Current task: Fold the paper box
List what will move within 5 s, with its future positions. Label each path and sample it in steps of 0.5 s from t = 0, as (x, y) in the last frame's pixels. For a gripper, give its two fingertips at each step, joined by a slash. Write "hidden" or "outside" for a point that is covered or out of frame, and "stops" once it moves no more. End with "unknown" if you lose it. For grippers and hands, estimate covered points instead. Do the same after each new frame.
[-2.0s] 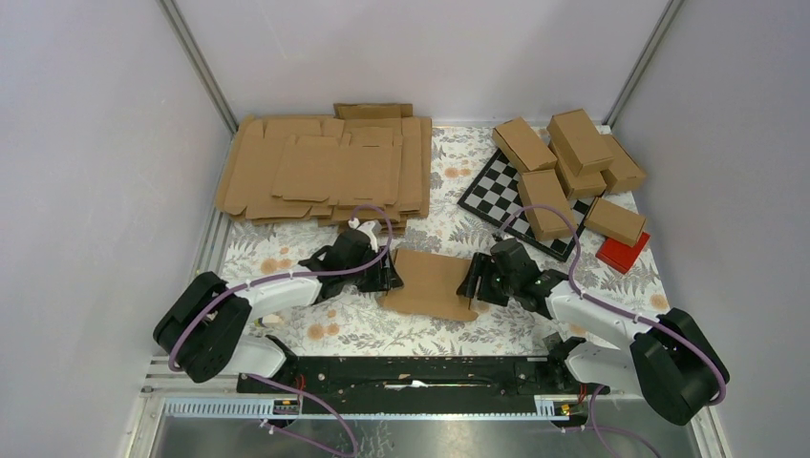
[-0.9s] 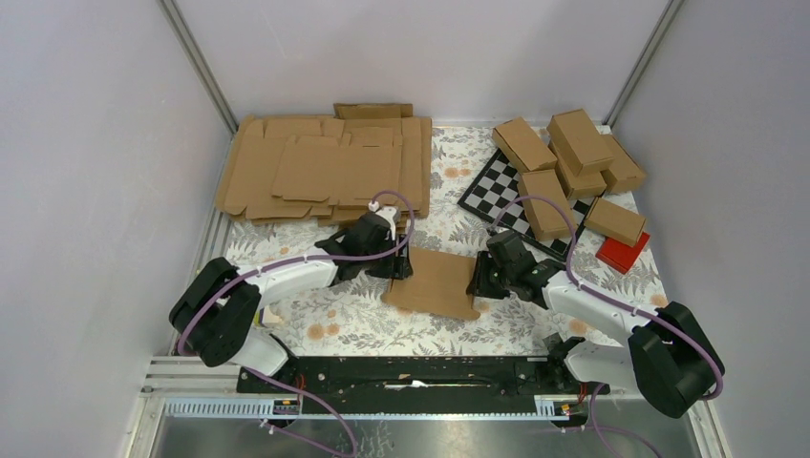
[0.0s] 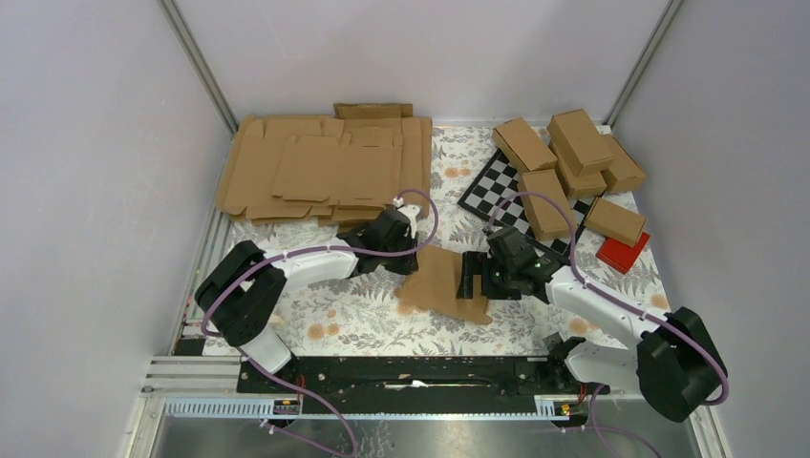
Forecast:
brown cardboard box: (444, 283) (449, 286) (453, 288) (443, 287) (443, 284) (456, 270) (461, 260) (465, 269) (465, 280) stops
robot's left gripper: (414, 267)/(417, 268) (417, 266)/(418, 267) (419, 262)/(421, 263) (411, 252)/(416, 254) (386, 284)/(386, 284) (391, 308)/(391, 308) (459, 277)/(459, 277) (465, 283)/(465, 283) (458, 292)/(460, 292) stops
robot's right gripper: (458, 295)/(490, 295) (457, 251)/(484, 251) (463, 259)/(476, 261) (467, 265)/(469, 266) (467, 266)/(468, 266) (476, 267)/(476, 267) (477, 271)/(477, 271) (473, 285)/(473, 285) (466, 278)/(472, 278) (467, 279)/(483, 279) (469, 263)/(492, 262)

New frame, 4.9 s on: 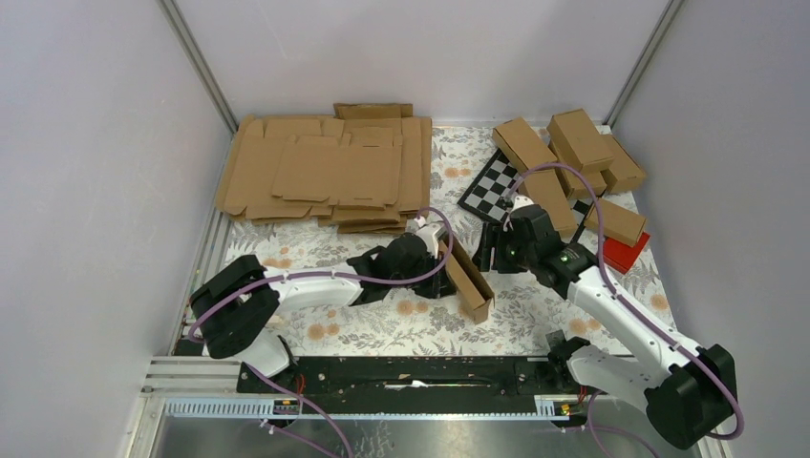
brown cardboard box: (466, 278) (471, 280) (475, 283) (473, 285) (484, 280) (485, 275) (473, 271) (450, 262) (430, 255) (434, 270) (434, 272)
robot's left gripper: (454, 290)/(455, 290) (456, 289)/(457, 289) (470, 290)/(471, 290) (465, 296)/(466, 297) (470, 286)/(471, 286) (437, 261)/(439, 262) (385, 236)/(390, 237) (370, 231)/(375, 231) (363, 229)/(377, 230) (371, 225)/(390, 230) (386, 234)/(401, 240)
robot's right gripper: (473, 260)/(495, 260) (450, 277)/(475, 274) (456, 283)/(483, 281) (459, 285)/(479, 284) (472, 286)/(495, 283) (481, 277)/(492, 276) (470, 274)/(481, 272) (450, 253)/(460, 251) (430, 255)/(438, 249) (435, 284)/(449, 269) (439, 283)/(448, 273)

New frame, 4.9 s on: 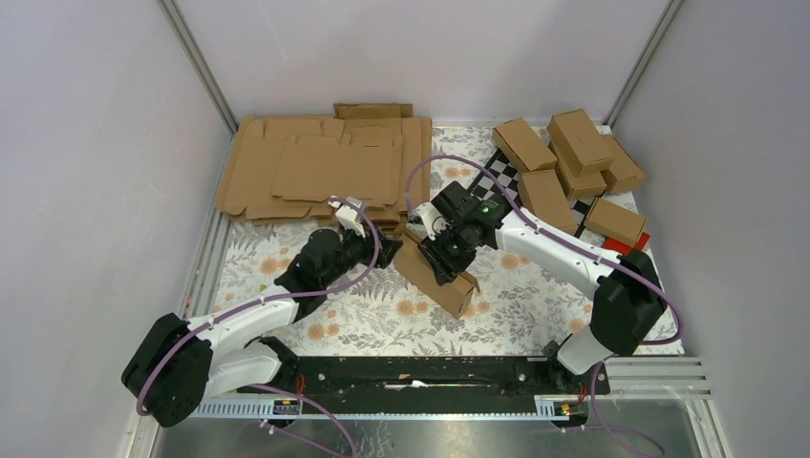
brown cardboard box: (434, 272) (436, 274) (438, 275) (437, 275) (436, 276) (436, 274) (440, 273) (445, 273) (447, 276) (448, 284) (449, 286)
robot's left gripper: (386, 234)/(401, 240) (389, 228)/(402, 233) (399, 230)/(407, 233) (401, 231)/(407, 234) (396, 231)/(406, 235) (400, 234)/(402, 235) (369, 230)/(398, 235) (357, 233)/(390, 230) (374, 225)/(404, 233) (384, 220)/(409, 232) (396, 215)/(414, 226)
robot's right gripper: (439, 283)/(448, 273) (440, 283)/(448, 274) (440, 287)/(451, 275) (438, 283)/(447, 274) (437, 281)/(445, 272) (437, 281)/(445, 272) (442, 280)/(450, 271) (449, 280)/(457, 271) (449, 283)/(456, 275) (452, 292)/(459, 284) (453, 294)/(461, 286)

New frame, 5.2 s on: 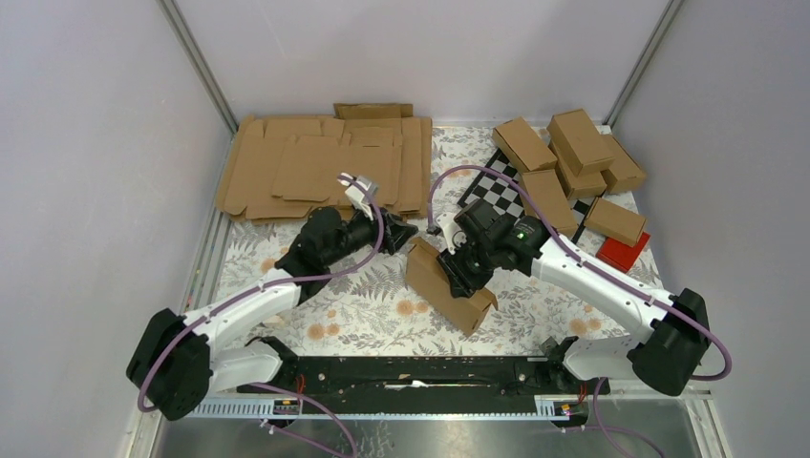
robot's left gripper: (403, 218)/(417, 227) (409, 225)/(419, 232) (413, 233)/(420, 239) (419, 243)/(419, 243) (419, 247)/(419, 247) (417, 247)/(417, 247) (419, 253)/(419, 253) (421, 255)/(421, 255) (420, 254)/(420, 254) (425, 253)/(425, 253) (427, 256)/(427, 256)
robot's right gripper: (453, 294)/(460, 285) (453, 294)/(460, 285) (453, 294)/(460, 286) (453, 295)/(461, 287) (452, 290)/(464, 278) (452, 287)/(463, 277) (451, 288)/(470, 273) (449, 289)/(474, 271) (453, 290)/(464, 282) stops

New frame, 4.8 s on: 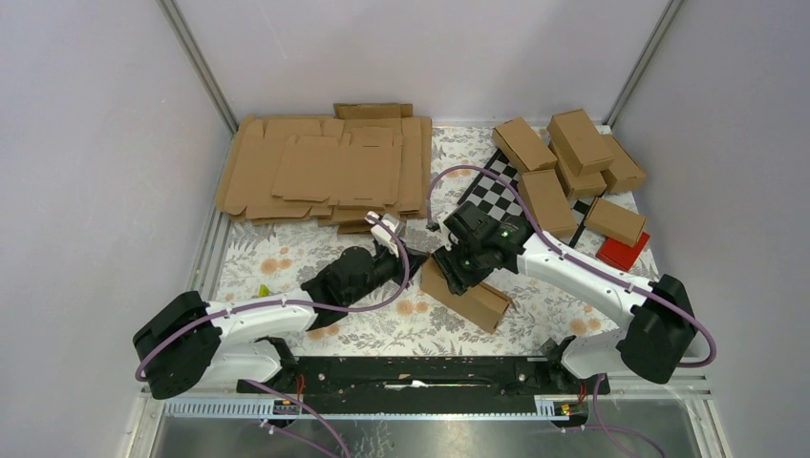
brown cardboard box: (464, 292) (456, 288) (447, 283) (439, 278) (435, 268) (434, 268) (435, 268) stops
robot's left gripper: (427, 255)/(427, 255) (427, 258)/(427, 258) (425, 259)/(425, 259) (396, 242)/(396, 242) stops
robot's right gripper: (451, 290)/(465, 280) (451, 290)/(467, 279) (454, 292)/(471, 280) (422, 273)/(438, 260) (423, 269)/(451, 248) (476, 267)/(509, 256) (481, 267)/(501, 261) (476, 260)/(490, 256) (480, 256)/(482, 256) (482, 257)/(482, 257) (485, 261)/(485, 261)

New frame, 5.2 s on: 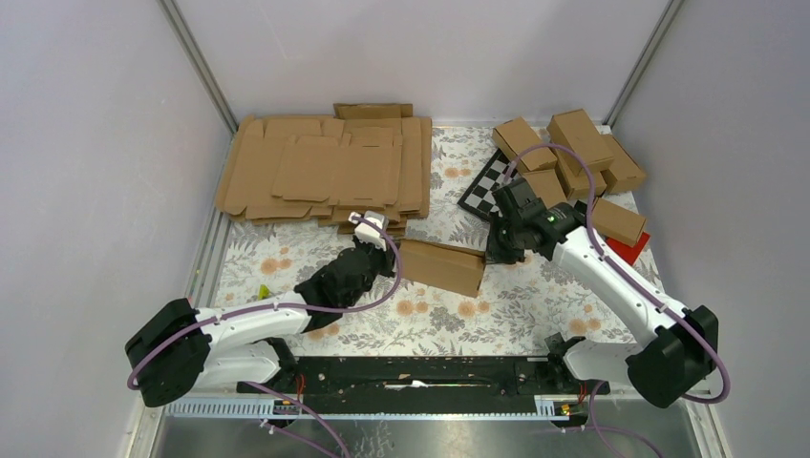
robot's left gripper: (399, 243)/(399, 243) (399, 243)/(399, 243) (400, 244)/(400, 244) (400, 244)/(400, 244) (401, 244)/(401, 244) (402, 245)/(402, 245) (403, 245)/(403, 245) (395, 244)/(405, 248) (393, 220)/(406, 223) (403, 239)/(403, 239) (398, 241)/(398, 241)
robot's right gripper: (484, 260)/(484, 260) (484, 262)/(484, 262) (474, 265)/(499, 266) (472, 245)/(487, 243) (475, 265)/(475, 265) (469, 260)/(480, 259) (460, 265)/(469, 263) (461, 265)/(467, 264) stops

